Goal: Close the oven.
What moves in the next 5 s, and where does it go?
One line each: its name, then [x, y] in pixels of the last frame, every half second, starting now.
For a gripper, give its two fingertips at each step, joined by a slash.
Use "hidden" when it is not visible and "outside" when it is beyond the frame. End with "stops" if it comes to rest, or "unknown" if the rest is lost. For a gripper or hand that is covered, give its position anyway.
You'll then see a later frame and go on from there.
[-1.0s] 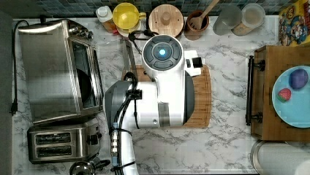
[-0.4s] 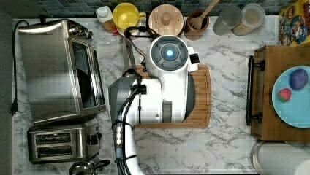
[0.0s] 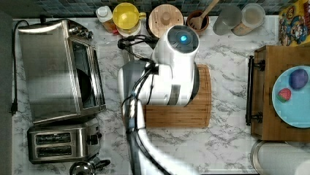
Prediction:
gripper: [156, 76]/[152, 75] [154, 71]/[151, 71] [156, 65]/[152, 65] [154, 61]/[151, 62] [149, 67]/[146, 67] [143, 68]/[140, 69] [139, 69]/[136, 70] stops

